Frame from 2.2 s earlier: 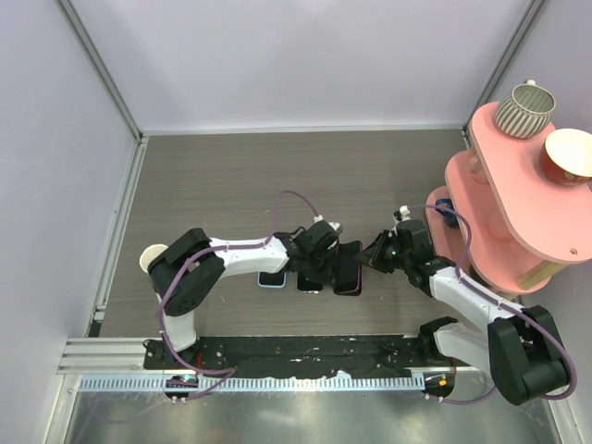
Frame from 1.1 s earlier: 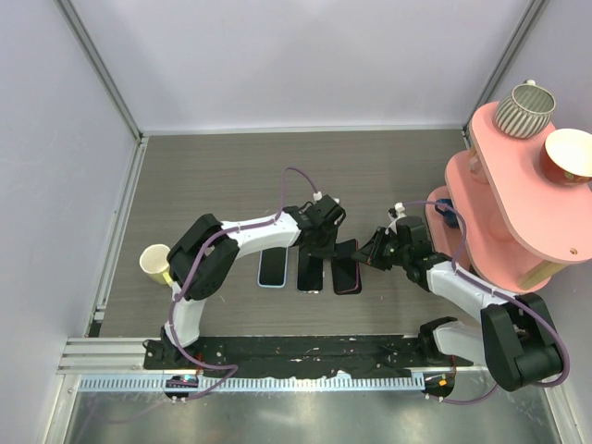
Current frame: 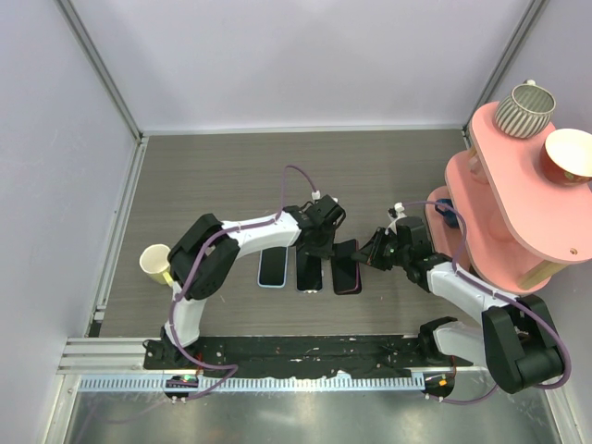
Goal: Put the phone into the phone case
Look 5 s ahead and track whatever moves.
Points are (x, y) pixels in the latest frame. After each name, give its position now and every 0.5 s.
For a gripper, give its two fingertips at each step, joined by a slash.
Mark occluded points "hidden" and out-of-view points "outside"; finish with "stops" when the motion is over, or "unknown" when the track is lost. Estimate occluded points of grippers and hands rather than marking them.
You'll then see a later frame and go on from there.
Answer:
robot's left gripper: (327, 256)/(327, 256) (329, 258)/(329, 258) (329, 259)/(329, 259) (332, 259)/(332, 260) (332, 260)/(332, 260) (335, 263)/(336, 263) (332, 261)/(338, 261) (334, 263)/(340, 263) (337, 265)/(340, 265) stops
robot's right gripper: (355, 257)/(356, 258) (351, 257)/(352, 258) (350, 257)/(352, 258) (354, 261)/(361, 265) (358, 263)/(369, 266) (359, 267)/(363, 269) (356, 267)/(360, 268) (353, 267)/(365, 271) (352, 267)/(363, 271) (349, 264)/(357, 269) (350, 265)/(354, 268)

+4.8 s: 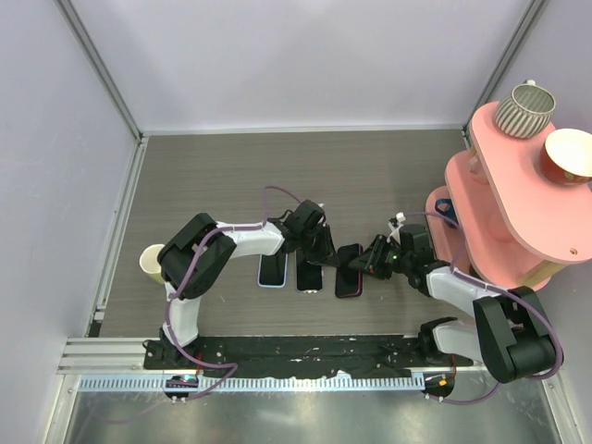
purple-edged phone: (349, 270) (349, 271) (348, 271) (339, 255) (338, 252) (338, 255) (338, 257) (336, 257) (334, 253) (331, 252) (328, 251)
black phone case: (349, 271) (349, 272) (348, 272) (339, 255) (338, 253) (338, 255) (338, 257) (336, 257) (334, 253) (331, 252) (328, 251)
robot's left gripper: (339, 265)/(341, 265) (340, 265)/(342, 264) (337, 234)/(350, 231) (316, 245)/(331, 242) (337, 236)/(338, 235) (336, 237)/(337, 237) (336, 239)/(337, 238) (332, 240)/(333, 239) (330, 233)/(331, 233) (327, 235)/(328, 234) (323, 231)/(327, 230)
robot's right gripper: (349, 265)/(354, 268) (351, 266)/(356, 269) (350, 265)/(354, 267) (340, 248)/(342, 249) (340, 247)/(341, 248) (341, 253)/(341, 254) (344, 258)/(343, 258) (343, 259)/(342, 260) (341, 266)/(339, 267) stops

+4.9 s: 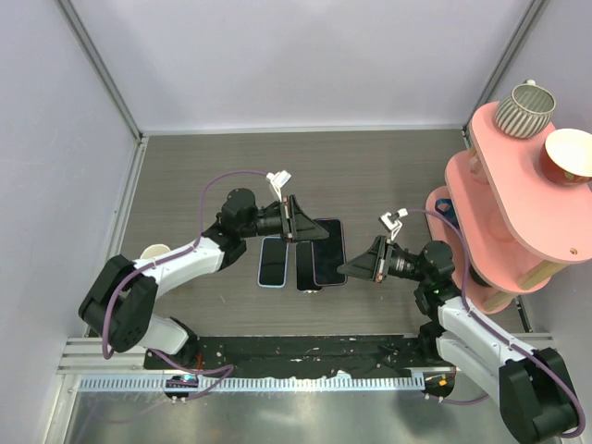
purple-edged phone: (328, 252) (328, 248) (328, 244) (328, 257) (332, 269) (331, 269) (331, 269) (331, 267) (332, 264) (332, 261) (332, 259)
black phone case: (328, 252) (328, 248) (328, 244) (328, 257) (332, 269) (331, 269) (331, 269) (331, 267) (332, 264) (332, 261) (332, 259)
robot's left gripper: (325, 233)/(327, 232) (330, 241)/(332, 240) (333, 243)/(333, 242) (332, 254)/(332, 254) (336, 265)/(337, 265) (335, 267)/(336, 267) (336, 265)/(336, 265) (335, 264)/(336, 264) (336, 261)/(337, 261) stops
robot's right gripper: (338, 268)/(338, 269) (337, 261)/(337, 261) (337, 259)/(337, 260) (338, 244)/(339, 246) (340, 237)/(340, 238) (339, 241)/(340, 242) (339, 245)/(341, 245) (343, 243)/(346, 243) (346, 243)/(352, 242) (344, 251)/(348, 252) (344, 254)/(344, 254)

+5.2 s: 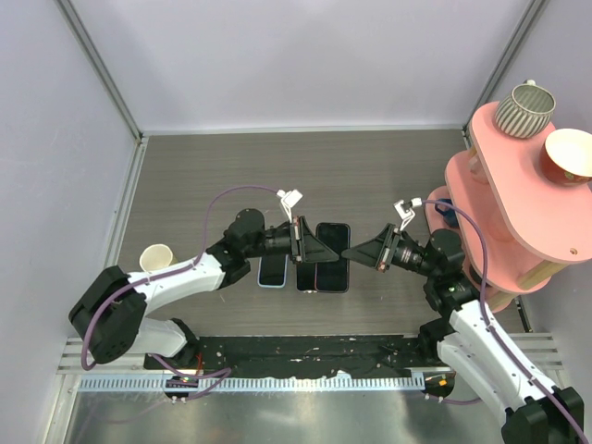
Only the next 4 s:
purple-edged phone: (332, 257) (332, 259) (332, 261) (337, 267) (342, 270) stops
black phone case: (332, 257) (332, 259) (332, 261) (337, 267) (342, 270) stops
robot's left gripper: (337, 256)/(338, 256) (337, 257)/(338, 257) (338, 261)/(339, 261) (307, 244)/(324, 250) (251, 229)/(281, 242) (224, 238)/(255, 253) (220, 236)/(252, 251) (217, 235)/(249, 249) (229, 237)/(258, 249)
robot's right gripper: (343, 253)/(344, 253) (341, 247)/(344, 247) (343, 237)/(343, 237) (343, 239)/(345, 239) (347, 250)/(350, 251) (346, 246)/(349, 247) (345, 244)/(348, 245) (350, 229)/(374, 235) (359, 219)/(384, 217)

